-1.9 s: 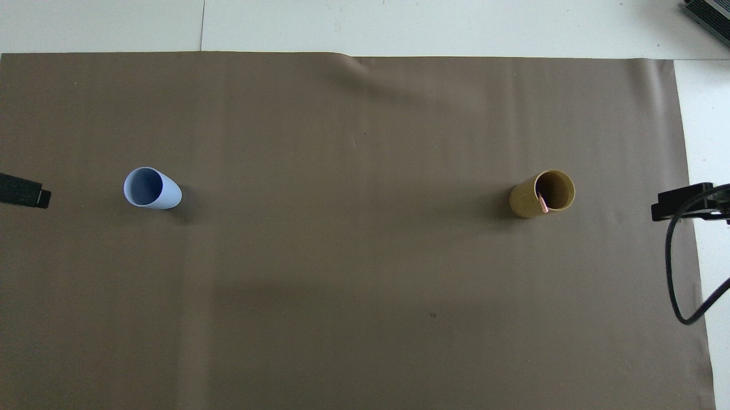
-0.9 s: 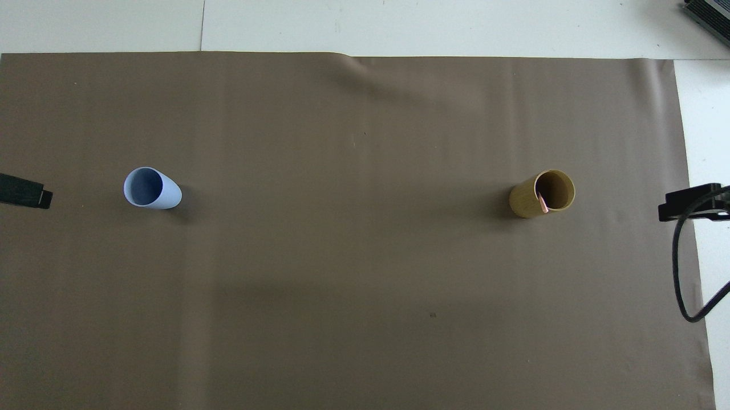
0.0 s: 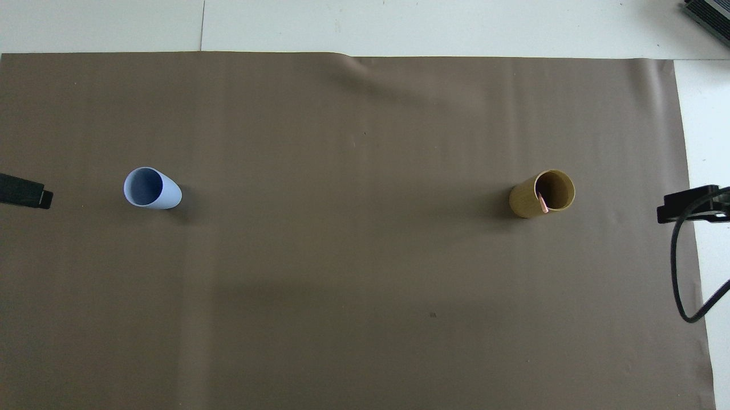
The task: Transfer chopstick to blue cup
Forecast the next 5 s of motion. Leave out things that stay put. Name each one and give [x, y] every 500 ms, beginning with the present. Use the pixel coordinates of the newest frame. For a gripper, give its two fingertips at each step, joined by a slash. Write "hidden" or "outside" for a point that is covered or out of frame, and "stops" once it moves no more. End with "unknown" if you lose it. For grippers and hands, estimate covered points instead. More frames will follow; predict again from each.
blue cup: [153, 188] [153, 188] [153, 188] [153, 188] [153, 188] [153, 188] [153, 188] [151, 186] [178, 187] [260, 199] [322, 218]
tan cylindrical holder: [542, 194] [542, 194] [542, 194] [542, 194] [542, 194] [542, 194] [542, 194] [542, 194] [535, 188] [521, 175] [522, 173]
pink chopstick: [540, 198] [540, 198] [540, 198] [540, 198] [540, 198] [540, 198] [540, 198] [540, 198] [535, 194] [533, 189] [538, 181]
robot's left gripper: [41, 198]/outside [41, 198]/outside [48, 192]/outside [98, 181]/[40, 174] [118, 177]/[67, 172] [137, 174]/[91, 171] [139, 183]/[106, 181] [132, 186]/[129, 185] [141, 182]/[139, 182] [253, 202]/[251, 202] [316, 225]/[313, 225]
robot's right gripper: outside/[664, 215] [721, 227]/[654, 222] [645, 207]/[593, 194] [596, 198]/[555, 175] [577, 212]/[544, 183] [569, 220]/[541, 187] [559, 213]/[538, 182] [550, 210]/[534, 186] [540, 201]/[537, 197] [539, 200]/[537, 197] [547, 193]/[544, 190]

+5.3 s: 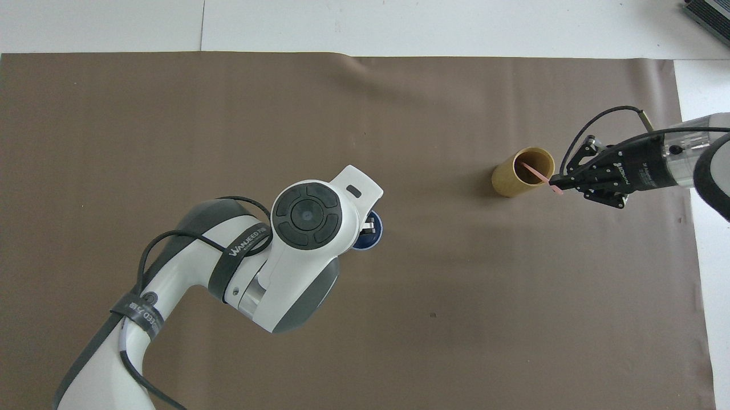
blue cup: [363, 230] [377, 232] stops
pink chopstick: [541, 177] [560, 174] [572, 187] [554, 189] [504, 188] [426, 213] [387, 239] [380, 246] [375, 248] [370, 256] [370, 256]
robot's left gripper: [341, 229]/[339, 230] [357, 230]/[355, 230] [362, 232]/[358, 232] [375, 227]/[342, 229] [326, 218]/[275, 220] [230, 190]/[173, 189] [91, 182]/[22, 179] [35, 182]/outside [41, 191]/outside [44, 205]/outside [41, 205]/outside
robot's right gripper: [553, 185]/[551, 181] [578, 183]/[576, 178] [598, 198]/[596, 193] [579, 198]/[577, 193] [522, 197]/[520, 192] [426, 216]/[424, 211] [388, 253]/[386, 248] [386, 245]/[384, 241] [385, 249]/[375, 228] [460, 218]/[424, 177] [565, 188]/[510, 173]

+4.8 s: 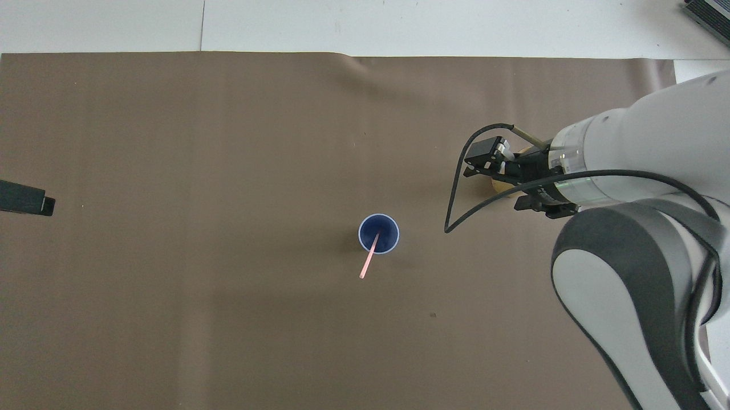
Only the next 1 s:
robot's right gripper: [514, 201]/[469, 170] [617, 194]/[558, 184] [696, 214]/[636, 205]

